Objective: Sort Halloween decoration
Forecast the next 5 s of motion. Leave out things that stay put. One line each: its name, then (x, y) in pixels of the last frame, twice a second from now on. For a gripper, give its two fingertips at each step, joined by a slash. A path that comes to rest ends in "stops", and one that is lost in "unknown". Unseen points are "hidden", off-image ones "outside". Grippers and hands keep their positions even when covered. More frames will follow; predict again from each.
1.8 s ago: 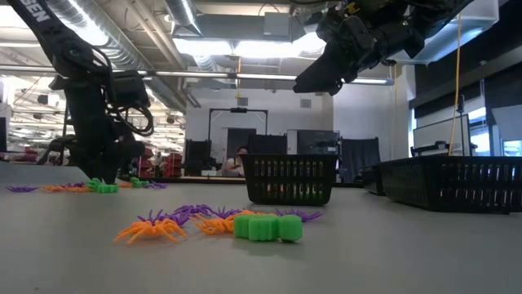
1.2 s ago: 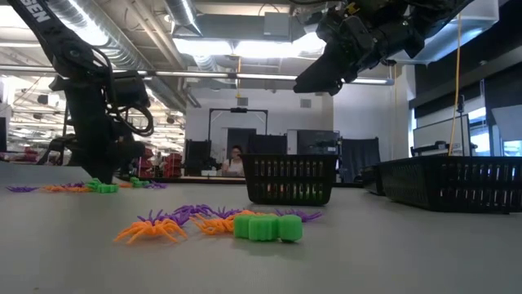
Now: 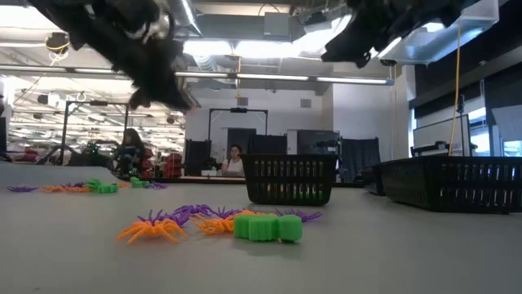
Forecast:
orange toy spider: (191, 109) (249, 52) (294, 23) (322, 5) (322, 2) (320, 9) hidden hidden (389, 127) (402, 143) hidden
robot's left gripper: (196, 100)/(196, 100) (252, 39)/(252, 39) (315, 11)/(315, 10) outside (316, 4)/(316, 4) (315, 16)/(315, 16) (315, 18)/(315, 18) (311, 41)/(311, 41) (270, 85)/(270, 85) (254, 102)/(254, 102) (238, 114)/(238, 114)
robot's right gripper: (327, 47)/(324, 58) (350, 31)/(348, 40) (357, 51)/(357, 60) (346, 16)/(336, 30) (321, 7)/(309, 22) (322, 5)/(309, 21) (316, 13)/(314, 16) (320, 19)/(319, 20) (372, 94)/(372, 95) (410, 149)/(409, 151) (390, 133)/(386, 145)

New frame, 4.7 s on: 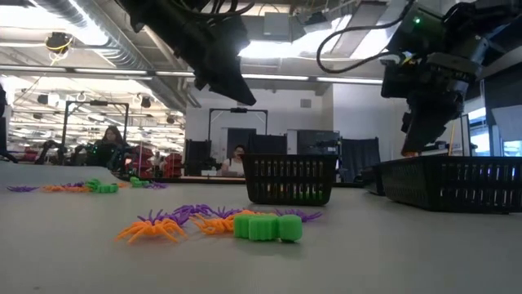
orange toy spider: (123, 185) (123, 185) (123, 185) (123, 185) (123, 185) (123, 185) (154, 151) (185, 117) (215, 87) (239, 79) hidden
robot's left gripper: (253, 103)/(253, 103) (205, 127)/(205, 127) (161, 148)/(161, 148) (139, 157)/(142, 158) (119, 181)/(124, 183) (114, 188)/(118, 190) (117, 188)/(117, 188) (158, 144)/(158, 144) (225, 72)/(225, 72) (245, 67)/(245, 67) (254, 71)/(254, 71)
robot's right gripper: (407, 149)/(405, 154) (369, 114)/(364, 126) (352, 93)/(346, 105) (350, 92)/(344, 104) (349, 92)/(343, 103) (347, 93)/(342, 105) (347, 93)/(342, 104) (340, 89)/(336, 99) (299, 70)/(299, 81) (272, 66)/(276, 77) (246, 80)/(253, 89)

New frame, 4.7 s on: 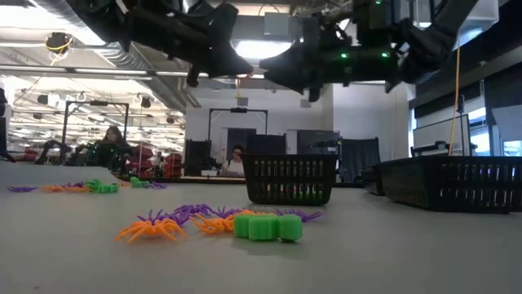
robot's left gripper: (252, 70)/(252, 70) (255, 69)/(255, 69) (255, 70)/(255, 70) (255, 70)/(255, 70) (255, 71)/(255, 71) (255, 71)/(255, 71) (255, 71)/(255, 71) (254, 72)/(254, 72) (236, 100)/(236, 100) (199, 141)/(199, 141) (201, 140)/(201, 140)
robot's right gripper: (259, 66)/(263, 76) (243, 83)/(251, 91) (244, 87)/(245, 88) (248, 90)/(248, 91) (318, 103)/(318, 103) (424, 145)/(423, 146) (436, 150)/(431, 153) (431, 150)/(425, 153) (403, 132)/(397, 136) (368, 96)/(362, 101) (354, 84)/(350, 88)

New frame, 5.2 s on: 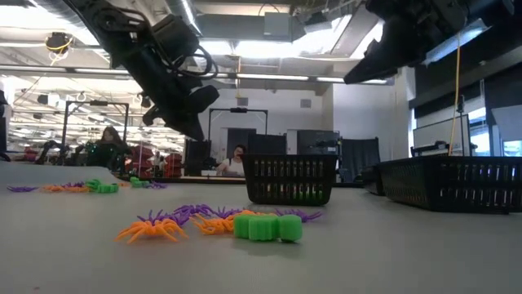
orange toy spider: (123, 185) (123, 185) (123, 185) (123, 185) (123, 185) (123, 185) (123, 185) (123, 185) (123, 185) (124, 182) (154, 157)
robot's left gripper: (203, 139)/(203, 139) (203, 139)/(203, 139) (201, 138)/(201, 138) (186, 148)/(187, 148) (171, 153)/(176, 155) (131, 170)/(137, 171) (123, 169)/(129, 171) (123, 174)/(129, 175) (123, 181)/(128, 183) (124, 182)/(124, 182) (150, 154)/(150, 154)

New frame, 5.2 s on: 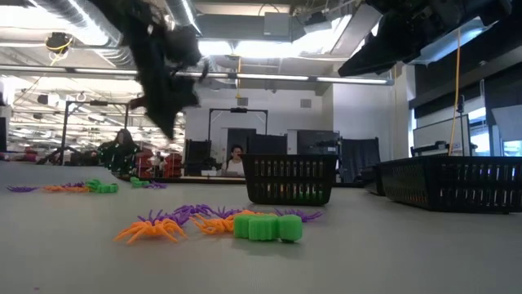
orange toy spider: (174, 142) (250, 85) (263, 60) (268, 48) (270, 42) (270, 38) hidden (396, 142) hidden hidden hidden
robot's left gripper: (178, 137)/(178, 137) (250, 74)/(250, 74) (258, 49)/(258, 49) (261, 41)/(261, 41) (265, 33)/(265, 33) (265, 34)/(265, 34) (261, 53)/(262, 50) (236, 84)/(240, 81) (222, 97)/(228, 95) (204, 110)/(209, 111) (167, 136)/(174, 136)
robot's right gripper: (343, 70)/(339, 74) (310, 68)/(308, 72) (280, 66)/(277, 72) (273, 46)/(270, 55) (274, 45)/(270, 54) (273, 42)/(272, 44) (276, 58)/(276, 59) (357, 116)/(356, 116) (402, 146)/(400, 148) (388, 136)/(383, 142) (339, 97)/(335, 104)

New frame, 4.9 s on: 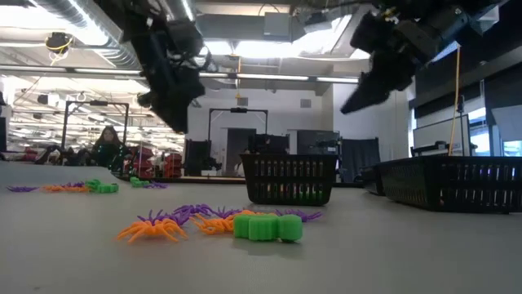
green plastic toy: (136, 181) (136, 181) (138, 182) (140, 183) (144, 175) (147, 171) hidden hidden hidden hidden hidden
green plastic toy: (140, 185) (140, 185) (135, 185) (130, 185) stops
robot's left gripper: (176, 133)/(182, 134) (148, 162)/(154, 164) (143, 179)/(150, 181) (141, 187)/(146, 189) (145, 183)/(145, 183) (173, 159)/(173, 159) (273, 79)/(273, 77) (284, 103)/(286, 96) (183, 131)/(186, 133) (142, 168)/(146, 169) (124, 180)/(129, 183)
robot's right gripper: (346, 105)/(342, 111) (333, 89)/(329, 96) (333, 89)/(330, 96) (333, 89)/(330, 97) (333, 90)/(330, 97) (333, 89)/(330, 96) (331, 92)/(329, 98) (331, 91)/(328, 97) (333, 94)/(331, 100) (334, 95)/(331, 101) (331, 91)/(328, 97)

